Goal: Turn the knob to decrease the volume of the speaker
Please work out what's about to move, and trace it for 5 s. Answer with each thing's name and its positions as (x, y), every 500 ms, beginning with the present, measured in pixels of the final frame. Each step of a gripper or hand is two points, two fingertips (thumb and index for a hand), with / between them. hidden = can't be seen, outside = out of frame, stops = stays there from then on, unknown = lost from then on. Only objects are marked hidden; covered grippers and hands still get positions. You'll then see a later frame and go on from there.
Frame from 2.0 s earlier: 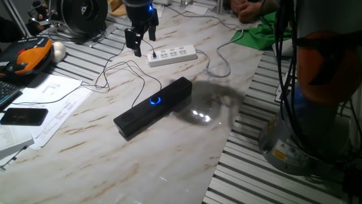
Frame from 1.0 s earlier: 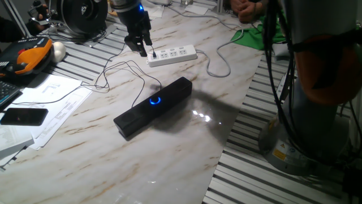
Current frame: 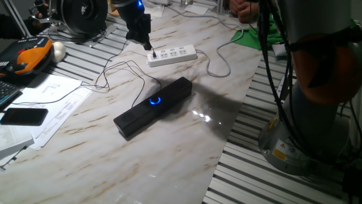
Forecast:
gripper: (149, 48)/(149, 48) (149, 48)/(149, 48) (149, 48)/(149, 48) (149, 48)/(149, 48) (149, 48)/(149, 48) (149, 48)/(149, 48) (149, 49)/(149, 49) (148, 48)/(148, 48) (148, 49)/(148, 49) (148, 58)/(156, 57) (149, 66)/(158, 65)

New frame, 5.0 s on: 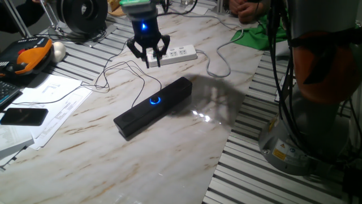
human hand: (240, 7)/(238, 15) (243, 7)/(241, 16) (240, 12)/(237, 21) (219, 49)/(214, 47) (199, 78)/(190, 70) (192, 84)/(184, 77) (190, 83)/(179, 75) (186, 82)/(174, 74) (182, 82)/(169, 74) stops
gripper: (149, 66)/(158, 65) (148, 76)/(162, 75) (147, 83)/(160, 83) (143, 88)/(161, 88) (143, 93)/(162, 94) (144, 96)/(162, 98) (144, 98)/(163, 99) (144, 98)/(163, 99) (147, 99)/(160, 100) stops

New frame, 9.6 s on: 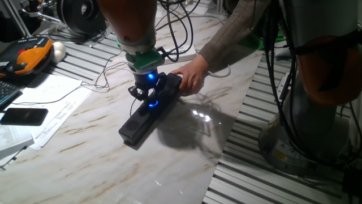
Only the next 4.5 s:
human hand: (182, 83)/(170, 74) (185, 85)/(173, 76) (188, 87)/(177, 78) (190, 90)/(181, 81) (192, 92)/(185, 84) stops

